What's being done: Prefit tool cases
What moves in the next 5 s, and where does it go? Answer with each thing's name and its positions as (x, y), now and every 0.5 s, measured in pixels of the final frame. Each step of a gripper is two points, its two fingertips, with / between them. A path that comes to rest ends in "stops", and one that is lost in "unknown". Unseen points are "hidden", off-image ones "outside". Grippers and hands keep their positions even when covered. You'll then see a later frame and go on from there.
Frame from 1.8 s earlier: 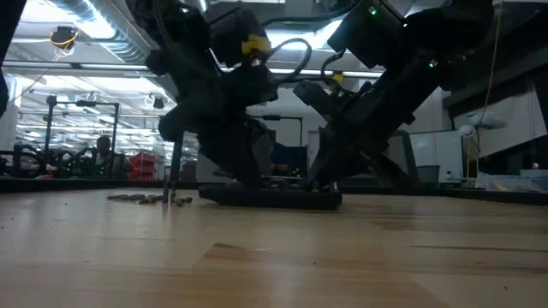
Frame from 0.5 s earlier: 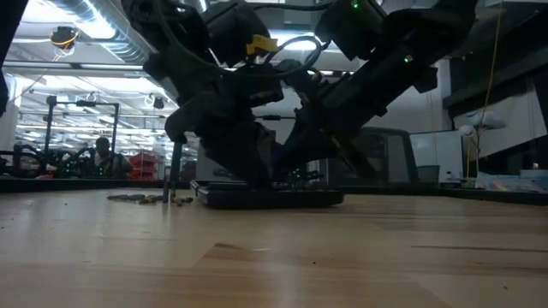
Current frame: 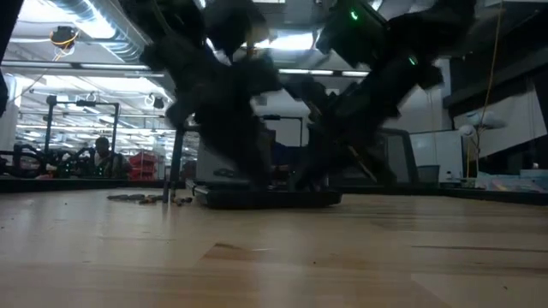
short screwdriver bit: hidden (285, 152) (167, 107) (85, 171) (44, 198) (38, 199) stops
robot's left gripper: (270, 175)/(270, 175) (283, 145)/(283, 145) (171, 107)/(171, 107) (137, 151)/(131, 149) (173, 172)/(166, 173) (195, 180)/(192, 183) (224, 144)/(221, 145) (253, 149)/(249, 151) (260, 169)/(254, 172) (261, 170)/(253, 172) (268, 181)/(259, 184)
robot's right gripper: (299, 199)/(299, 199) (295, 172)/(295, 172) (296, 172)/(296, 172) (294, 152)/(294, 152) (340, 169)/(340, 169) (337, 177)/(337, 177) (312, 151)/(312, 151) (316, 172)/(316, 172) (313, 170)/(313, 170) (309, 166)/(309, 166) (308, 165)/(308, 165)

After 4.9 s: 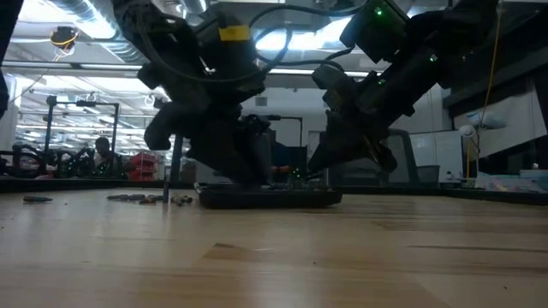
black tool case: (269, 196) (267, 196) (247, 195) (242, 172) (244, 174) (247, 183) (249, 193) (250, 195) (250, 195) (250, 195) (256, 192)
slim metal screwdriver bit: (166, 190) (166, 190) (156, 199) (152, 201) stops
robot's left gripper: (261, 182)/(250, 184) (258, 187)/(248, 190) (255, 186)/(255, 186) (256, 158)/(255, 158) (262, 175)/(261, 175) (279, 159)/(279, 159) (230, 161)/(230, 161) (146, 137)/(146, 137) (190, 122)/(179, 117) (241, 162)/(238, 163) (248, 195)/(248, 195)
robot's right gripper: (308, 166)/(308, 166) (308, 165)/(308, 165) (296, 147)/(296, 147) (299, 148)/(299, 148) (295, 150)/(295, 150) (288, 194)/(288, 194) (288, 178)/(288, 178) (289, 179)/(289, 179) (292, 155)/(292, 155) (300, 130)/(300, 130) (289, 150)/(289, 152)

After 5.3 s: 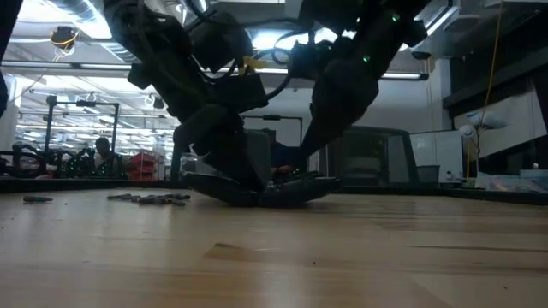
small metal bit: hidden hidden hidden (308, 188) (308, 183) (297, 165) (242, 132) (189, 154) (174, 173) (154, 196) (154, 196)
robot's left gripper: (259, 189)/(259, 189) (283, 165)/(283, 165) (283, 165)/(283, 165) (284, 163)/(284, 163) (282, 164)/(282, 164) (281, 163)/(281, 163) (178, 95)/(178, 95) (152, 81)/(152, 81) (155, 81)/(155, 81) (178, 152)/(178, 152) (203, 186)/(203, 186)
robot's right gripper: (299, 152)/(300, 154) (307, 165)/(306, 165) (304, 172)/(301, 172) (305, 186)/(303, 185) (305, 176)/(305, 176) (299, 164)/(299, 164) (240, 123)/(240, 123) (185, 146)/(186, 146) (181, 143)/(193, 154) (293, 112)/(293, 112) (350, 78)/(350, 78)

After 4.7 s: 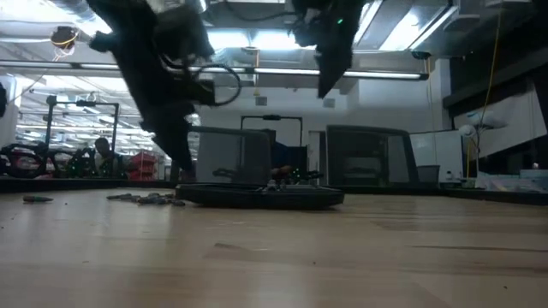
black tool case: (260, 196) (267, 197) (274, 198) (277, 198) (278, 198) (279, 198) (276, 198) (270, 195) (283, 198) stops
small metal bit: hidden hidden hidden hidden hidden (305, 188) (303, 188) (299, 183) (304, 172) (289, 150) (257, 155)
robot's left gripper: (189, 171)/(189, 171) (215, 189)/(215, 189) (247, 162)/(247, 162) (242, 140)/(242, 140) (254, 184)/(254, 184) (261, 187)/(261, 187) (261, 187)/(261, 187) (261, 187)/(261, 187) (262, 186)/(262, 186) (270, 149)/(270, 149) (204, 76)/(204, 76)
robot's right gripper: (321, 97)/(321, 97) (374, 75)/(374, 75) (378, 96)/(378, 96) (325, 113)/(325, 115) (297, 142)/(297, 149) (303, 174)/(302, 176) (298, 183)/(299, 183) (299, 183)/(299, 183) (306, 165)/(306, 165) (293, 154)/(293, 154) (262, 151)/(262, 151)

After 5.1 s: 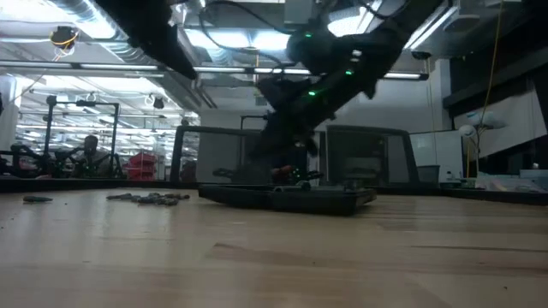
black tool case: (287, 198) (287, 198) (287, 198) (287, 198) (288, 198) (291, 198) (294, 198) stops
small metal bit: (250, 157) (155, 195) (138, 199) (131, 200) stops
robot's left gripper: (196, 77)/(196, 77) (189, 92)/(189, 92) (246, 115)/(246, 115) (302, 163)/(302, 163) (300, 188)/(300, 188) (297, 191)/(297, 191) (295, 193)/(295, 193) (275, 162)/(275, 162) (279, 148)/(279, 148) (297, 152)/(297, 152) (296, 175)/(296, 175)
robot's right gripper: (249, 152)/(249, 152) (201, 123)/(209, 132) (347, 140)/(344, 146) (366, 168)/(365, 170) (358, 189)/(357, 189) (346, 163)/(346, 163) (343, 158)/(343, 158) (332, 153)/(332, 153) (335, 174)/(341, 177) (346, 163)/(346, 165) (363, 177)/(363, 178)

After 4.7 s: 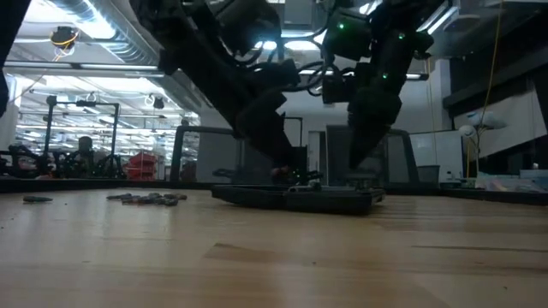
black tool case: (298, 198) (297, 198) (297, 198) (296, 198) (296, 191) (300, 199) (300, 199) (300, 199) (300, 199) (300, 199) (310, 199)
robot's left gripper: (297, 166)/(297, 166) (296, 175)/(296, 175) (296, 175)/(296, 175) (304, 191)/(304, 191) (305, 193)/(305, 193) (308, 151)/(308, 151) (305, 157)/(305, 157) (306, 176)/(306, 176) stops
robot's right gripper: (350, 166)/(350, 166) (356, 176)/(356, 178) (358, 183)/(358, 185) (356, 185)/(356, 185) (345, 162)/(345, 162) (345, 162)/(345, 162) (347, 159)/(351, 166) (345, 160)/(348, 164) (346, 175)/(349, 178) (345, 183)/(347, 185) (340, 177)/(340, 177)

